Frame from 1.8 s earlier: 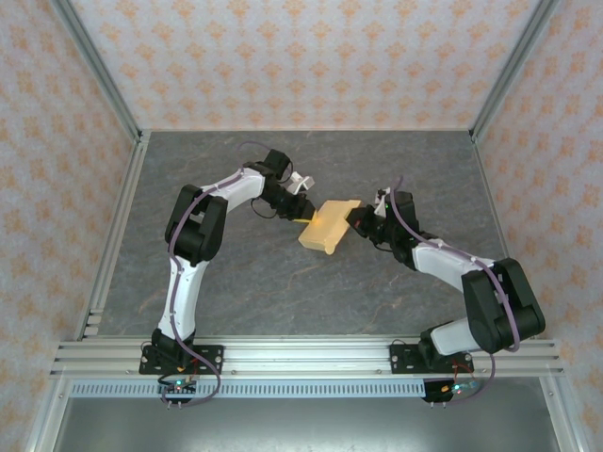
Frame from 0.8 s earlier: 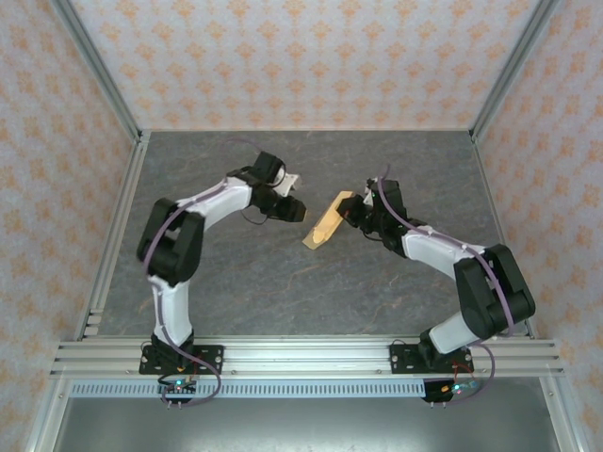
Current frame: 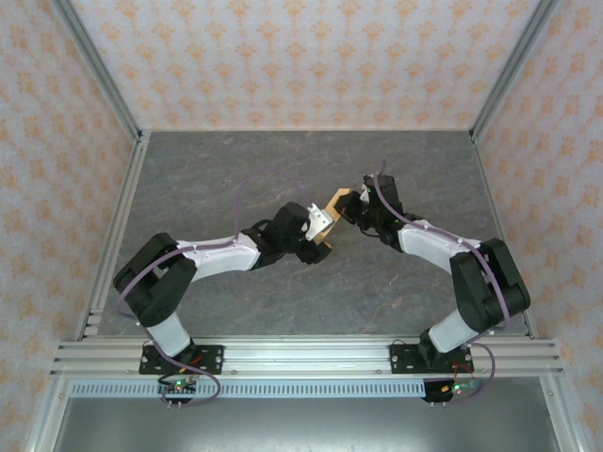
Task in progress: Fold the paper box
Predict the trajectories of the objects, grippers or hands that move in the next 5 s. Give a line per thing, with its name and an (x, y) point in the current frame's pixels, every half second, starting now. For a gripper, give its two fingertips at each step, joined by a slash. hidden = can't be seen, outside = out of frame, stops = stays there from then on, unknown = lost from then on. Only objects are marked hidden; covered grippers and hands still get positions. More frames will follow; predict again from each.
yellow paper box: (331, 218) (326, 220) (322, 222) (318, 224) (314, 230) (313, 232) (313, 232) (313, 229) (314, 224) stops
robot's left gripper: (312, 226)/(328, 245) (318, 225)/(327, 236) (310, 222)/(318, 231) (297, 223)/(300, 234) (292, 226)/(293, 237) (294, 226)/(294, 236) (293, 226)/(294, 237) (294, 224)/(295, 234) stops
robot's right gripper: (337, 204)/(337, 204) (338, 204)/(338, 204) (345, 202)/(354, 207) (351, 207)/(362, 205) (348, 220)/(358, 212) (345, 225)/(353, 217) (345, 221)/(351, 215) (344, 213)/(345, 212) (343, 206)/(343, 206) stops

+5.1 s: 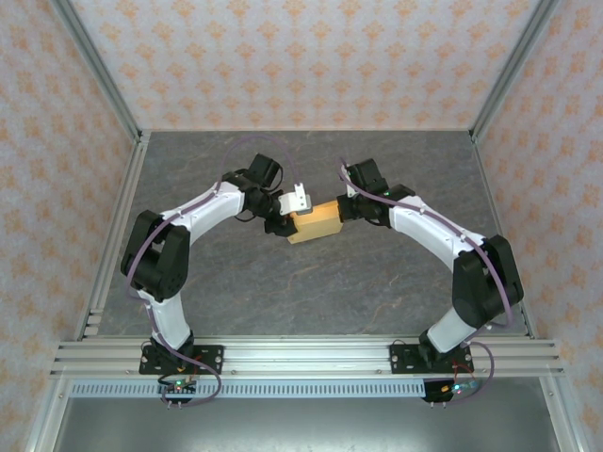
robot's left gripper: (295, 219)/(297, 229) (296, 218)/(297, 229) (296, 219)/(297, 229) (297, 219)/(297, 229) (297, 219)/(298, 229) (297, 218)/(298, 230) (289, 212)/(294, 229) (281, 216)/(293, 227) (291, 213)/(294, 215) (293, 212)/(293, 212) (295, 210)/(295, 210)

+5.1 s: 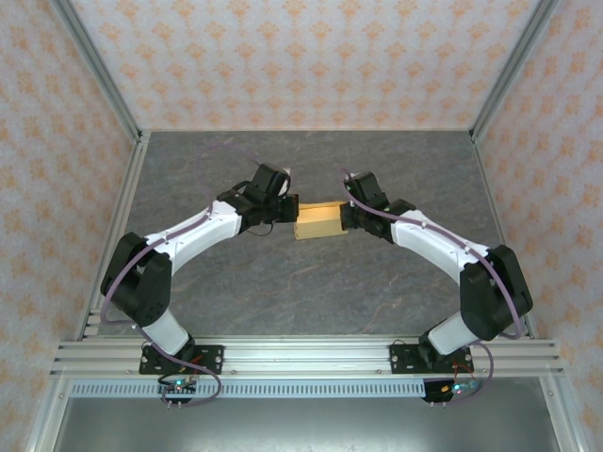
robot's left gripper: (295, 209)/(295, 209) (296, 208)/(296, 208) (295, 219)/(295, 219) (285, 221)/(298, 223) (279, 207)/(298, 203) (291, 215)/(304, 210) (294, 217)/(303, 212) (295, 216)/(303, 212) (295, 216)/(303, 213) (296, 217)/(301, 215) (290, 253)/(299, 251)
robot's right gripper: (351, 211)/(351, 211) (351, 211)/(351, 211) (352, 213)/(352, 213) (352, 213)/(352, 213) (352, 213)/(352, 213) (352, 213)/(352, 213) (350, 216)/(358, 214) (345, 210)/(361, 208) (348, 206)/(356, 208) (350, 209)/(352, 210) (350, 252)/(354, 253)

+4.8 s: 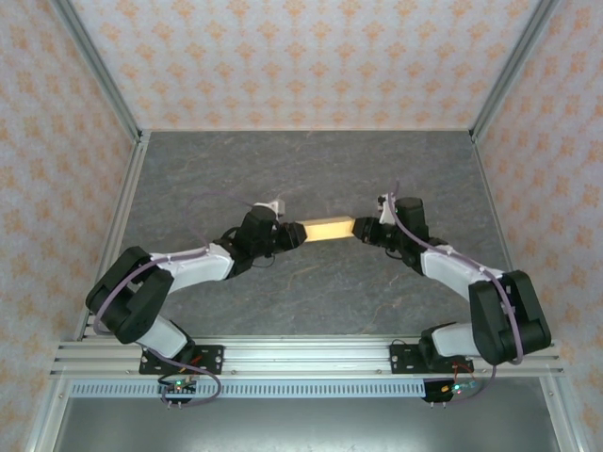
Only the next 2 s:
robot's left gripper: (298, 234)/(305, 232) (275, 228)/(289, 225) (172, 216)/(206, 204) (175, 213)/(208, 208) (184, 208)/(216, 206)
robot's right gripper: (352, 226)/(356, 227) (348, 222)/(357, 224) (413, 195)/(446, 207) (408, 209)/(441, 216) (408, 207)/(440, 214)

